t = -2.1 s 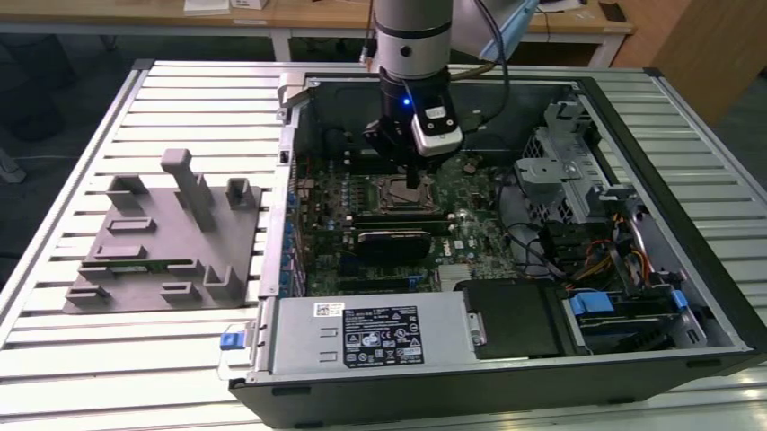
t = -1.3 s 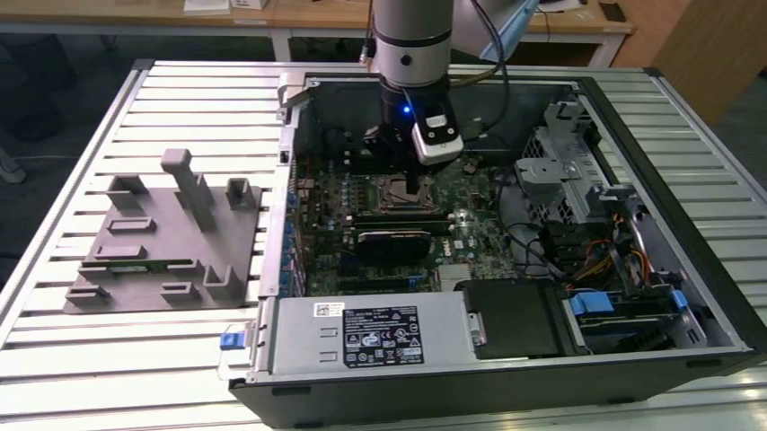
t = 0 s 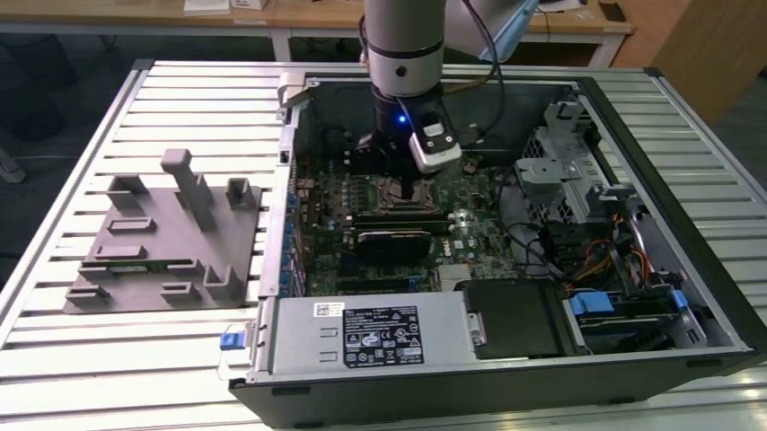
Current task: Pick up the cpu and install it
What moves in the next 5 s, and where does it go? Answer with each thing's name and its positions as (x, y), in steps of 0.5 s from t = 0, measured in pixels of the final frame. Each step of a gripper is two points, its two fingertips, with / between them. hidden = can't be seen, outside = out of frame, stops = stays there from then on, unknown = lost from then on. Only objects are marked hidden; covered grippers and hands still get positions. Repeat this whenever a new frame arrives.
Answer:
gripper: (408, 195)/(407, 195) (408, 196)/(407, 196) (407, 193)/(407, 193) (406, 196)/(406, 196) (405, 199)/(404, 199) (402, 200)/(401, 200) (399, 202)/(399, 202) (398, 204)/(397, 204) (397, 205)/(397, 205) (395, 205)/(395, 205) (390, 206)/(390, 206)

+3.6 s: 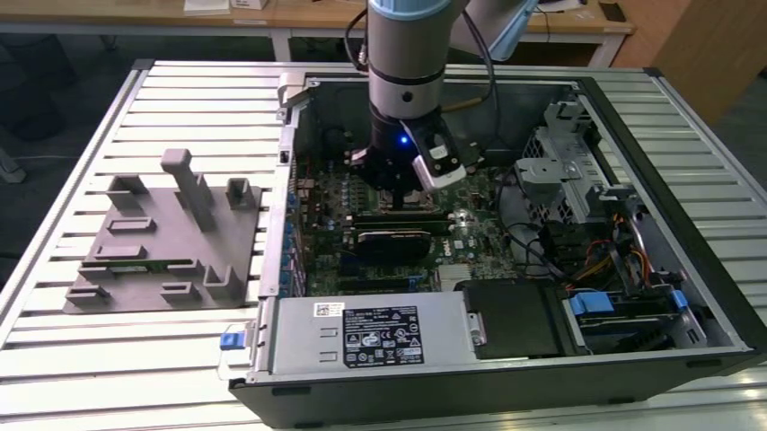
gripper: (397, 204)/(397, 204) (397, 205)/(397, 205) (394, 205)/(393, 205) (389, 206)/(389, 206) (387, 206)/(387, 206) (385, 206)/(384, 206) (383, 206)/(382, 206) stops

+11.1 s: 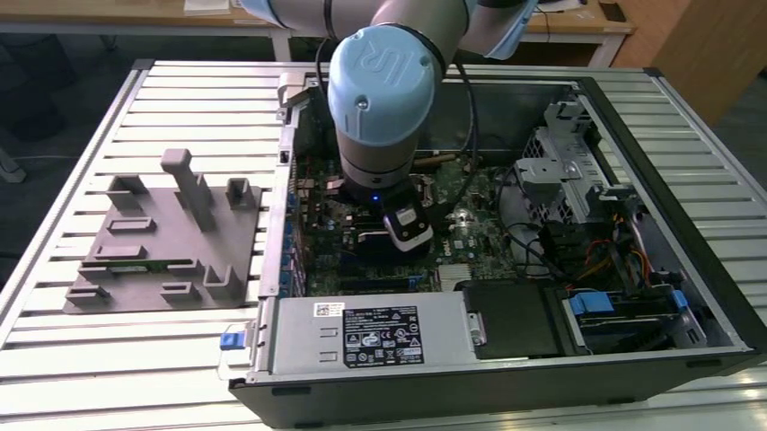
gripper: (375, 209)/(374, 209) (375, 208)/(374, 208) (375, 204)/(374, 204) (375, 203)/(374, 203) (375, 203)/(374, 203) (375, 204)/(374, 204) (375, 205)/(374, 205) (375, 202)/(374, 202) (375, 193)/(375, 193) (376, 188)/(375, 188) (378, 194)/(378, 194)

